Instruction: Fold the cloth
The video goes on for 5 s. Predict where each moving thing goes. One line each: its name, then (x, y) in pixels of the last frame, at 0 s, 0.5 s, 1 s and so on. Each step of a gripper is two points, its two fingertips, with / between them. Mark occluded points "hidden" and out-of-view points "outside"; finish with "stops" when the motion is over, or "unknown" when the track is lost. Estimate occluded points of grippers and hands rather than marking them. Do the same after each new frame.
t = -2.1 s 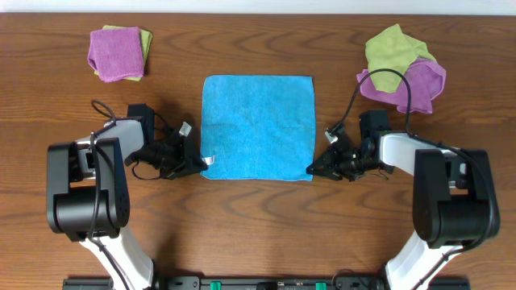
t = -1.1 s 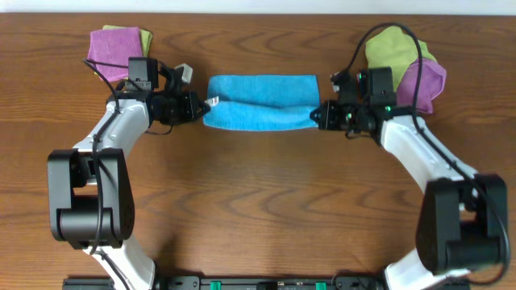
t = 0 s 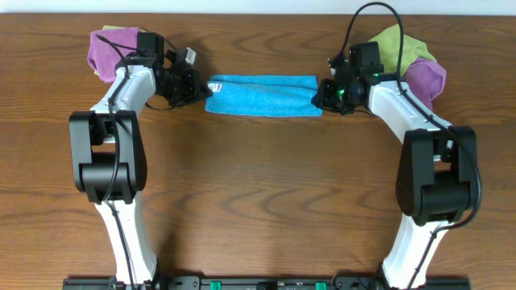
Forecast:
blue cloth: (263, 95) (263, 95) (263, 95) (263, 95) (263, 95) (263, 96) (262, 114) (261, 118) stops
robot's left gripper: (211, 93)/(211, 93) (204, 98)/(215, 94) (200, 72)/(207, 71) (217, 81)/(218, 81) (214, 82)/(215, 82) (217, 92)/(218, 92) (214, 118)/(215, 118) (215, 122)/(215, 123) (204, 111)/(205, 111) (204, 107)/(204, 107) (220, 121)/(220, 121)
robot's right gripper: (314, 101)/(314, 101) (304, 98)/(325, 103) (311, 88)/(326, 90) (317, 93)/(317, 93) (312, 90)/(312, 90) (311, 102)/(311, 102) (309, 121)/(309, 121) (309, 124)/(309, 124) (323, 99)/(323, 99) (352, 120)/(352, 120) (353, 128)/(353, 128)

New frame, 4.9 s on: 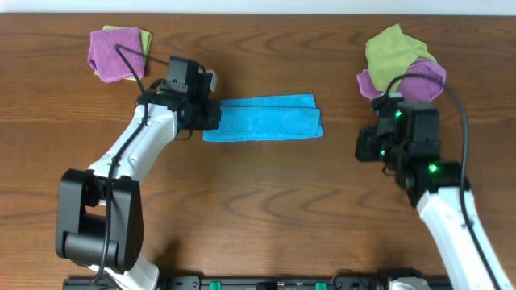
blue cloth: (262, 118) (262, 118) (262, 118) (262, 118) (262, 118) (262, 118) (262, 118) (262, 118) (250, 116) (243, 118) (234, 120)
robot's left gripper: (217, 118)/(217, 118) (217, 124)/(217, 124) (216, 124)/(216, 124) (214, 122)/(215, 122) (215, 126)/(215, 126) (215, 126)/(215, 126) (214, 127)/(215, 127) (214, 128)/(215, 128) (215, 128)/(216, 128) (217, 129)/(217, 129) (135, 103)/(136, 102)
robot's right gripper: (361, 130)/(361, 130) (326, 107)/(326, 107) (313, 91)/(327, 95) (317, 95)/(329, 101) (315, 106)/(327, 113) (316, 110)/(330, 116) (297, 112)/(308, 116) (307, 110)/(307, 110) (271, 102)/(271, 102) (252, 112)/(252, 112) (239, 109)/(239, 109)

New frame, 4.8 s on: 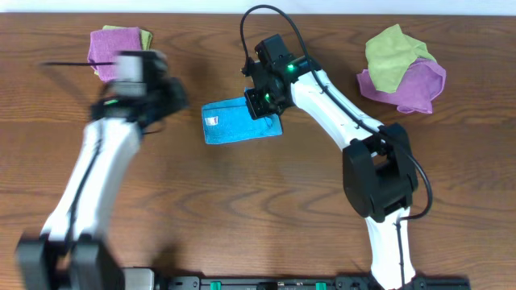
blue cloth: (242, 118) (223, 122) stops
robot's left gripper: (177, 94)/(178, 94) (84, 119)/(85, 118) (82, 124)/(83, 123) (83, 124)/(84, 123) (83, 122)/(84, 121) (131, 141)/(133, 140) (170, 144)/(183, 140) (182, 137)/(199, 130) (185, 135)/(202, 127) stops
robot's right gripper: (251, 111)/(251, 111) (218, 116)/(218, 116) (211, 127)/(211, 127) (207, 119)/(207, 119) (176, 141)/(201, 119) (234, 98)/(269, 79) (409, 142)/(480, 137) (416, 184)/(478, 188) (431, 136)/(489, 147) (416, 150)/(470, 160) (423, 164)/(479, 177)

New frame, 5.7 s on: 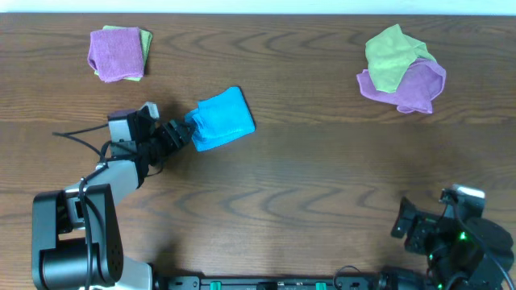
blue cloth: (221, 119) (225, 118) (240, 110) (190, 31) (102, 14) (85, 20) (107, 21) (108, 27) (113, 35) (113, 39) (113, 42)
robot's left gripper: (178, 139)/(194, 127) (197, 127)/(209, 116) (218, 113)/(218, 113) (176, 17)/(176, 17) (84, 15)/(84, 15) (75, 15)/(75, 15) (96, 15)/(96, 14) (98, 24)/(98, 24) (111, 38)/(111, 37) (108, 45)/(107, 44) (106, 60)/(98, 30)

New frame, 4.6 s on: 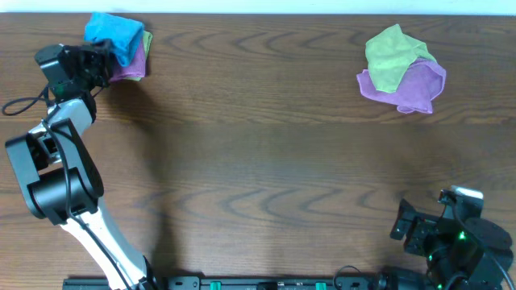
robot's left gripper: (111, 50)/(108, 39) (102, 58)/(94, 28) (86, 35)/(88, 11) (104, 33)/(111, 9) (109, 49)/(108, 22) outside (165, 11)/(172, 32) outside (58, 89)/(106, 73) (69, 170)/(120, 155) (99, 171)/(142, 160)

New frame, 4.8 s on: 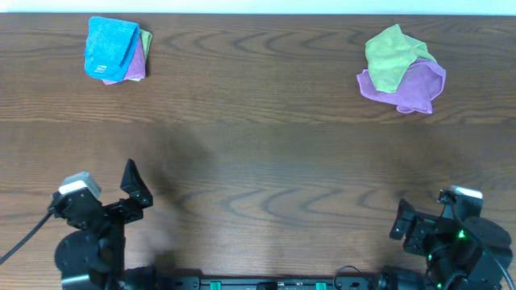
robot's left gripper: (88, 173)/(133, 160) (107, 177)/(147, 165) (111, 180)/(150, 168) stops
robot's right gripper: (402, 201)/(453, 213) (402, 201)/(453, 214) (402, 201)/(453, 213) (402, 201)/(453, 214) (400, 201)/(451, 213) (402, 200)/(453, 211) (385, 188)/(440, 183) (367, 175)/(414, 171) (359, 180)/(401, 176) stops

